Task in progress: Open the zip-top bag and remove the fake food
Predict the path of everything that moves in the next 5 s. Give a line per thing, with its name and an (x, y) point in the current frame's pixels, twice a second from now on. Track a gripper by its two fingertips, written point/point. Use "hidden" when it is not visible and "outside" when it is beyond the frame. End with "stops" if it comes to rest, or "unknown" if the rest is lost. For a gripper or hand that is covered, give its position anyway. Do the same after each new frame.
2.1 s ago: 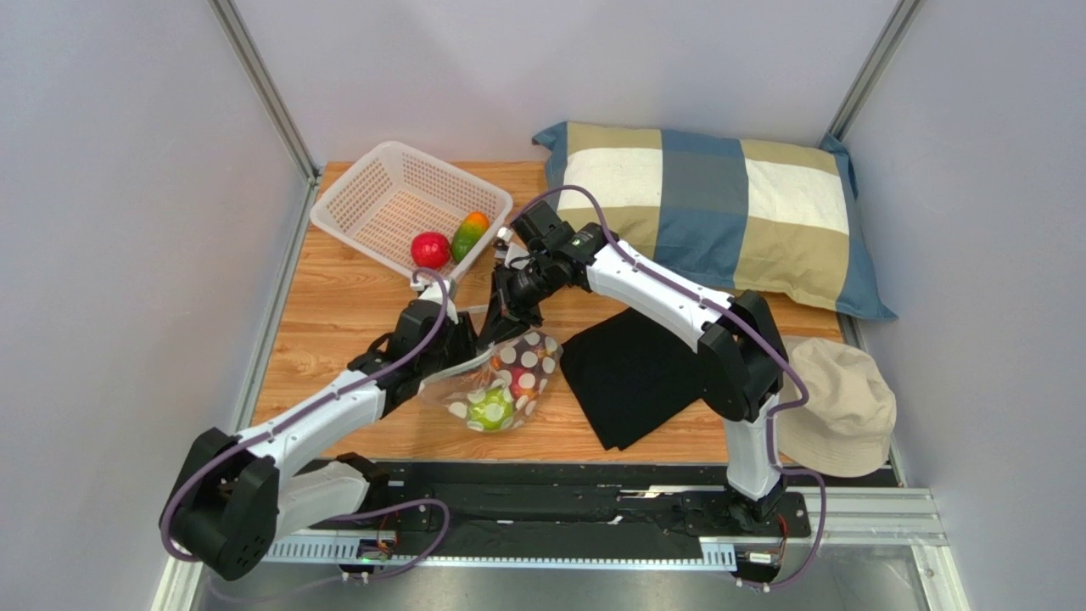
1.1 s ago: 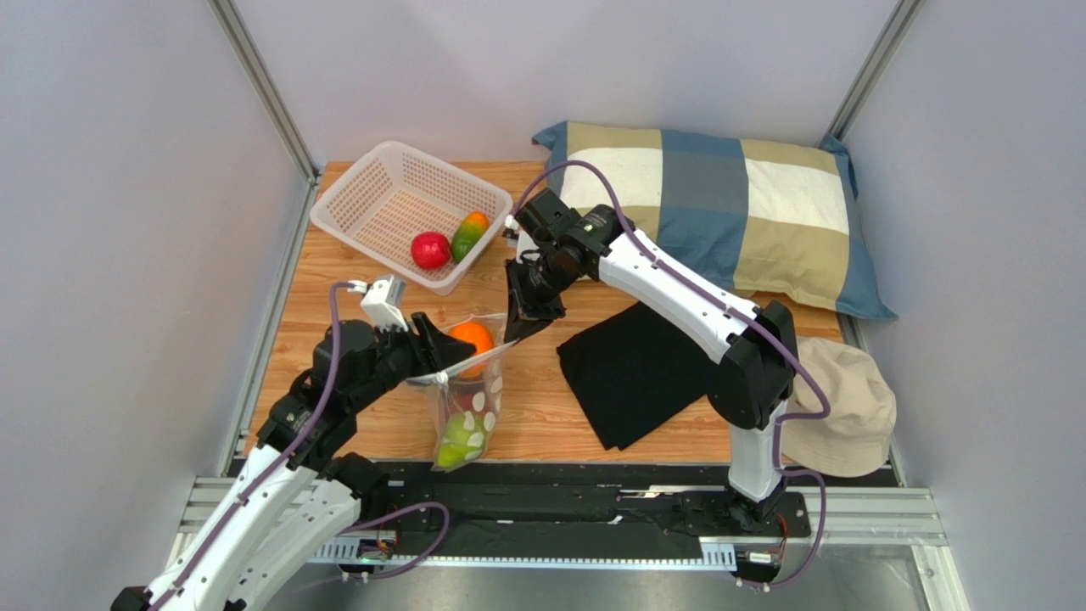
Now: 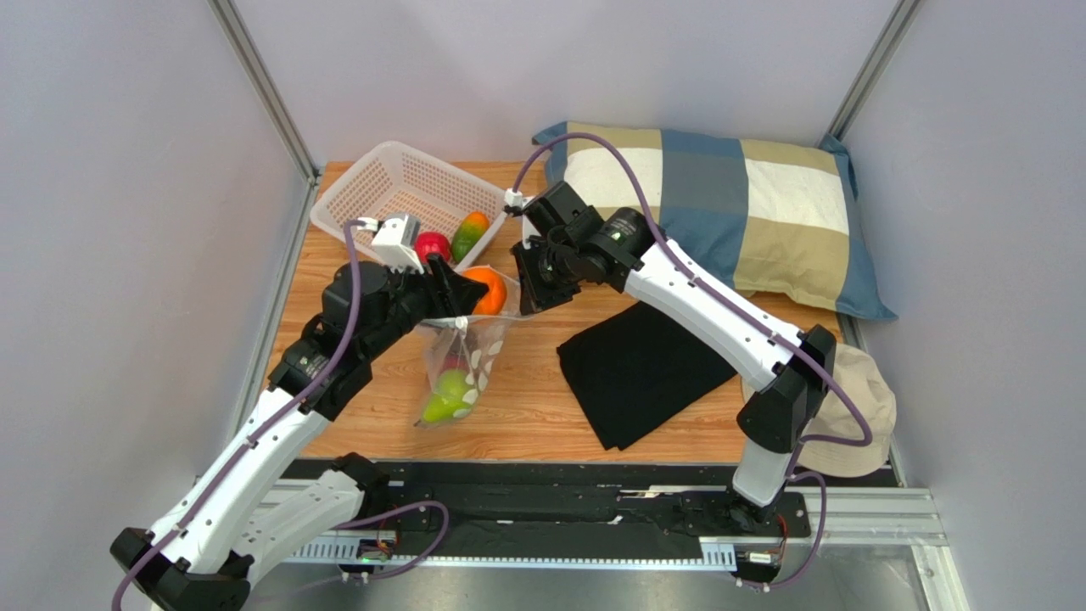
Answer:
clear polka-dot zip-top bag: (467, 348) (487, 334) (514, 316) (508, 322) (502, 317) (506, 321) (504, 328) (497, 338) (473, 346) (477, 345) (480, 356)
fake orange: (484, 292) (473, 285) (480, 293) (434, 241) (426, 211) (440, 221) stops
green fake pear: (446, 395) (483, 369) (497, 365) (497, 373) (499, 370) (502, 373) (504, 379) (500, 385) (475, 390) (478, 387) (484, 401)
crimson round fake fruit: (453, 362) (510, 336) (516, 341) (514, 341) (511, 346) (516, 348) (512, 343) (507, 348) (487, 360) (490, 360) (493, 369)
dark maroon fake apple: (477, 353) (532, 319) (548, 324) (543, 327) (538, 317) (534, 319) (533, 328) (531, 331) (511, 334) (507, 329) (505, 347)
red fake apple: (429, 249) (429, 249) (429, 249) (429, 249) (398, 246) (370, 227) (387, 214) (382, 210) (375, 224) (370, 231) (367, 231)
robot's left gripper: (461, 282)/(482, 282) (458, 271)/(481, 272) (463, 279)/(482, 275) (414, 241)/(429, 227) (412, 210)/(425, 196) (410, 224)/(436, 200) (452, 251)/(456, 250) (480, 324)/(480, 324) (492, 321)/(492, 321) (487, 353)/(495, 352) (473, 378)/(497, 375)
robot's right gripper: (527, 309)/(527, 309) (495, 318)/(495, 318) (540, 305)/(540, 305) (529, 313)/(529, 313) (517, 302)/(517, 302) (519, 306)/(519, 306) (521, 318)/(521, 318) (503, 326)/(503, 326) (485, 311)/(485, 311) (472, 299)/(472, 299) (484, 305)/(504, 310)

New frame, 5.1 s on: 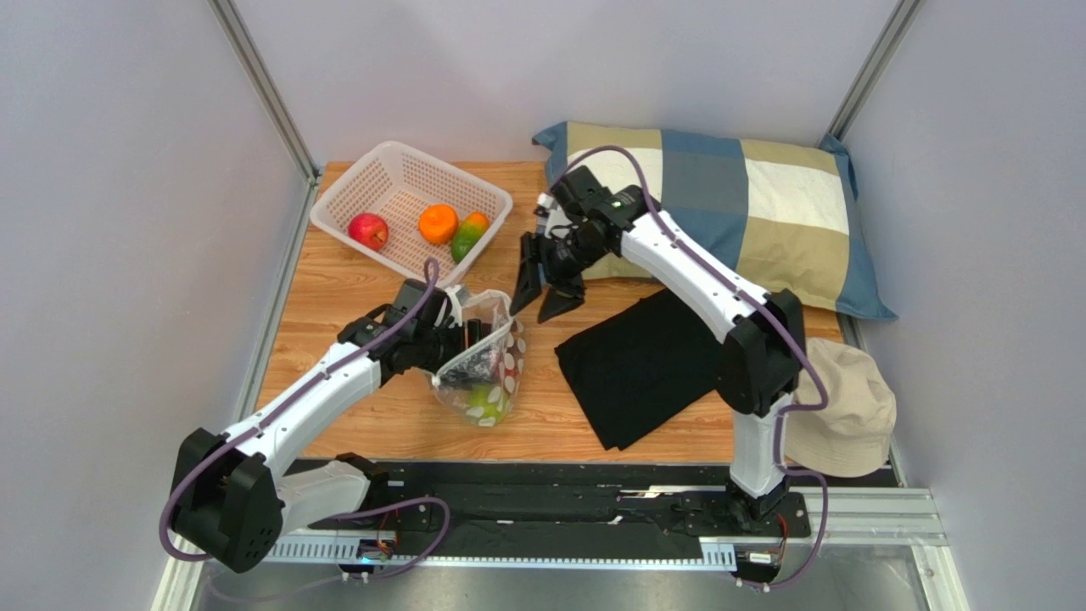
clear polka-dot zip-top bag: (480, 358) (473, 375) (468, 373) (459, 370) (452, 367) (460, 367) (467, 366) (472, 355) (474, 356) (489, 349) (497, 348)
green fake pear: (485, 404) (485, 422) (484, 421) (473, 408) (467, 404) (476, 402) (480, 398) (476, 395) (478, 399) (513, 384) (518, 385)
crimson round fake fruit: (494, 372) (497, 385) (492, 384) (467, 368) (457, 363) (466, 361) (472, 358) (472, 358) (466, 366) (489, 363) (495, 362)
robot's left gripper: (472, 386)/(497, 382) (471, 406)/(496, 402) (470, 405)/(491, 400) (459, 411)/(495, 401) (451, 398)/(485, 389) (461, 397)/(491, 389) (463, 391)/(491, 384) (475, 375)/(475, 375) (467, 383)/(481, 381) (487, 385)/(510, 378) (497, 378)/(521, 371)
robot's right gripper: (512, 313)/(537, 320) (544, 347)/(549, 349) (509, 428)/(509, 428) (499, 339)/(499, 339) (518, 381)/(518, 381) (502, 322)/(524, 329) (475, 326)/(492, 330) (516, 334)/(516, 334) (516, 325)/(516, 325) (493, 280)/(518, 285) (561, 325)/(564, 326)

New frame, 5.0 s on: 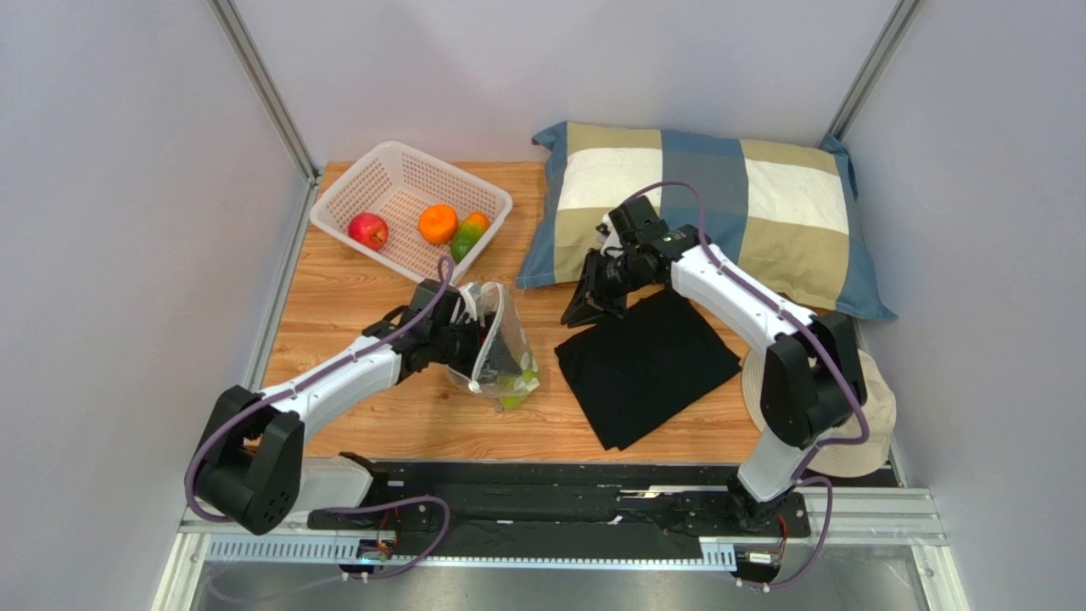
green fake pear: (518, 385) (521, 377) (518, 377) (514, 376) (512, 373) (497, 372) (488, 363) (489, 344) (490, 317) (478, 257) (425, 230)
crimson round fake fruit: (495, 362) hidden hidden hidden hidden (477, 358) (470, 355) (472, 352) (477, 348) stops
robot's left gripper: (497, 379)/(520, 371) (503, 374)/(528, 367) (501, 378)/(533, 367) (500, 373)/(533, 363) (505, 373)/(537, 364) (488, 364)/(520, 359) (473, 353)/(507, 347) (477, 336)/(510, 325) (480, 318)/(505, 298) (459, 248)/(475, 226) (410, 239)/(429, 213)
robot's right gripper: (562, 322)/(567, 324) (551, 355)/(551, 355) (546, 365)/(546, 365) (538, 355)/(538, 355) (539, 354)/(540, 355) (530, 284)/(563, 296) (499, 309)/(530, 314) (520, 332)/(520, 332) (538, 333)/(538, 333) (552, 324)/(552, 324) (541, 317)/(541, 317)

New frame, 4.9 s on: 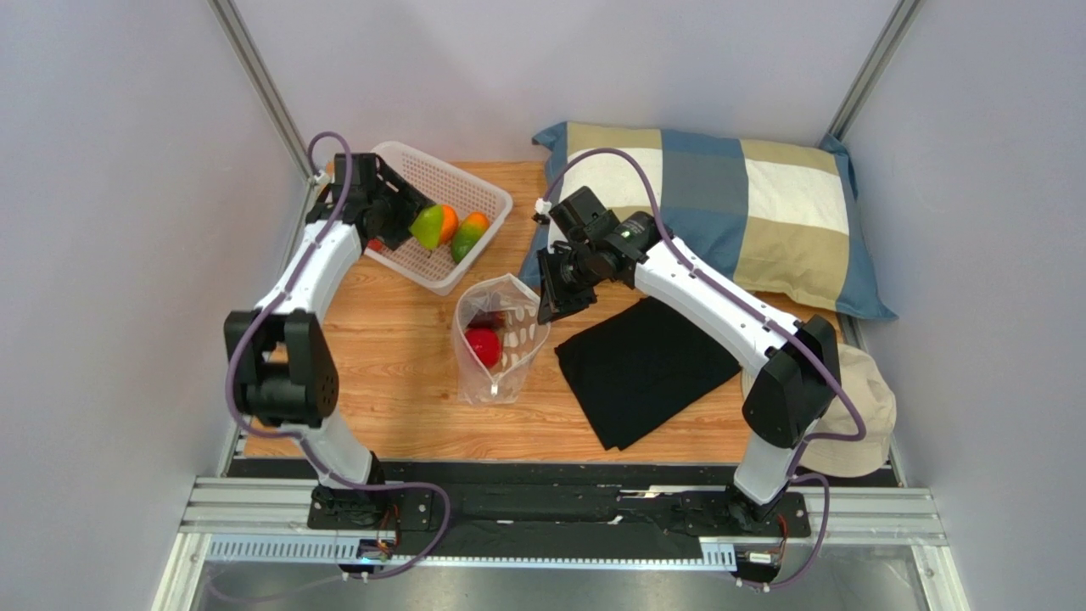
clear polka-dot zip-top bag: (501, 336) (502, 333) (501, 332) (501, 334) (491, 352) (482, 353) (483, 357) (486, 353) (490, 349) (495, 344) (498, 346)
green fake pear: (426, 226) (421, 251) (424, 256) stops
crimson round fake fruit: (484, 346) (485, 346) (492, 348) (507, 346) (499, 369) (492, 370) (503, 375) (511, 369) stops
dark maroon fake apple: (487, 322) (487, 317) (491, 316) (509, 317) (519, 344) (506, 341) (511, 340) (514, 333) (514, 331) (513, 338) (517, 345)
robot's left gripper: (412, 230)/(430, 203) (406, 256)/(434, 227) (442, 269)/(447, 265) (510, 308)/(510, 308) (502, 316)/(502, 316) (484, 354)/(484, 354) (489, 361)/(497, 359) (488, 365)/(513, 360) (494, 365)/(521, 359) (507, 364)/(536, 356) (504, 364)/(533, 359)
robot's right gripper: (542, 320)/(542, 320) (542, 317)/(542, 317) (541, 313)/(541, 313) (528, 306)/(528, 306) (499, 308)/(499, 308) (479, 301)/(479, 301) (504, 308)/(529, 319) (551, 319)/(554, 321) (537, 355)/(537, 355) stops

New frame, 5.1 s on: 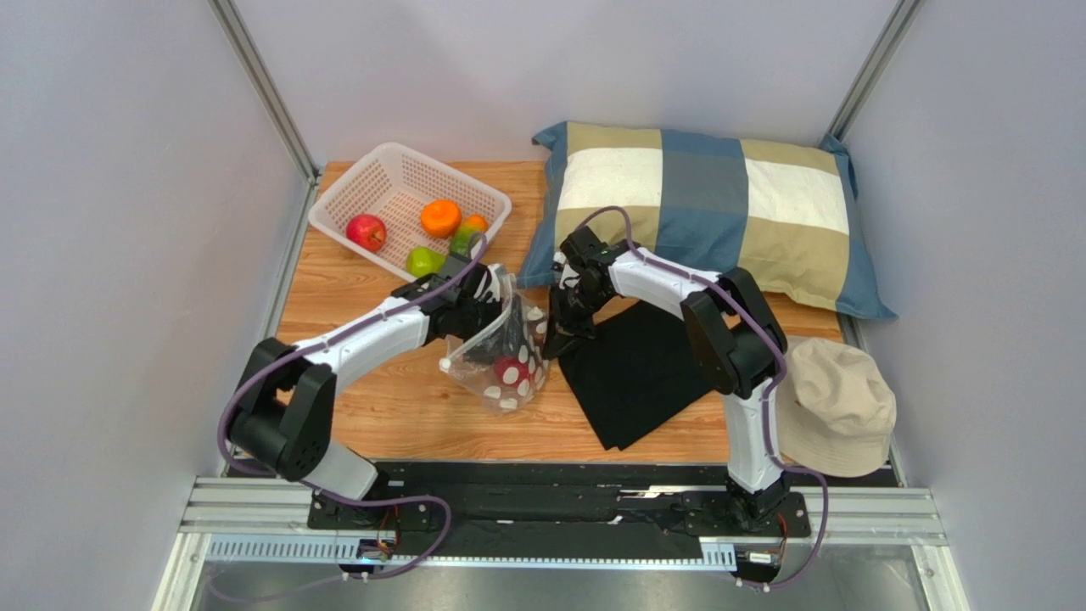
clear polka-dot zip-top bag: (499, 346) (494, 376) (477, 377) (454, 372) (447, 369) (446, 368) (448, 371) (464, 384) stops
crimson round fake fruit: (512, 372) (499, 363) (458, 305) (428, 240) (426, 219) (403, 230) stops
dark maroon fake apple: (518, 346) (514, 353) (503, 355) (496, 354) (491, 353) (490, 353) (490, 355) (502, 358) stops
robot's left gripper: (504, 363)/(533, 359) (488, 358)/(519, 352) (424, 313)/(463, 309) (422, 223)/(450, 204) (416, 218)/(442, 200) (372, 232)/(411, 213) (432, 334)/(432, 334) (479, 370)/(479, 370) (483, 376)/(483, 376) (473, 378)/(477, 378) (483, 375)/(483, 375)
robot's right gripper: (546, 355)/(549, 356) (543, 333)/(562, 338) (542, 330)/(562, 335) (544, 329)/(564, 336) (539, 312)/(564, 318) (522, 312)/(557, 315) (512, 330)/(549, 330) (479, 344)/(518, 348) (467, 358)/(496, 360) (476, 356)/(476, 356) (465, 341)/(465, 341)

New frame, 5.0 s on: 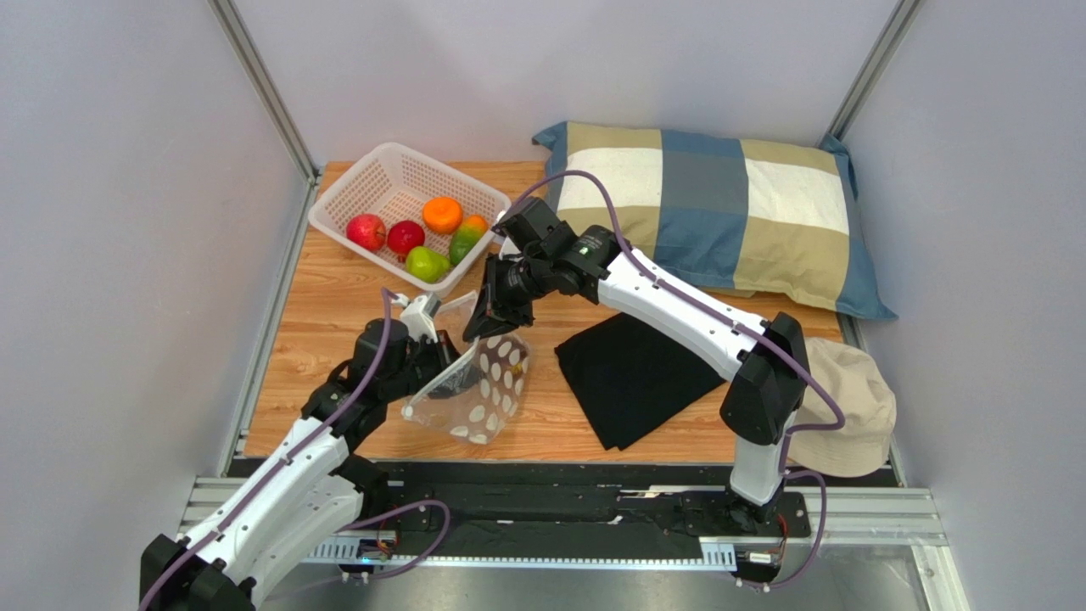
clear polka-dot zip-top bag: (468, 377) (482, 366) (488, 370) (495, 363) (502, 358) (497, 362) (498, 362) (504, 357) (471, 365) (431, 377) (431, 377)
dark maroon fake apple: (504, 360) (514, 346) (527, 354) (531, 362) (529, 374) (518, 382) (504, 371) (477, 345) (436, 272) (417, 193) (409, 195)
robot's left gripper: (485, 374)/(485, 374) (493, 373)/(496, 372) (502, 368)/(517, 365) (511, 364)/(533, 358) (512, 367)/(540, 358) (509, 383)/(536, 376) (506, 372)/(527, 368) (465, 356)/(491, 347) (396, 248)/(427, 237) (402, 189)/(423, 173) (385, 194)/(414, 169)
robot's right gripper: (466, 336)/(466, 336) (457, 325)/(469, 331) (563, 270)/(575, 278) (552, 328)/(559, 330) (533, 349)/(537, 351) (562, 335)/(575, 340) (567, 336)/(599, 347) (544, 338)/(571, 352) (542, 322)/(572, 334) (553, 317)/(587, 325) (562, 324)/(598, 329)

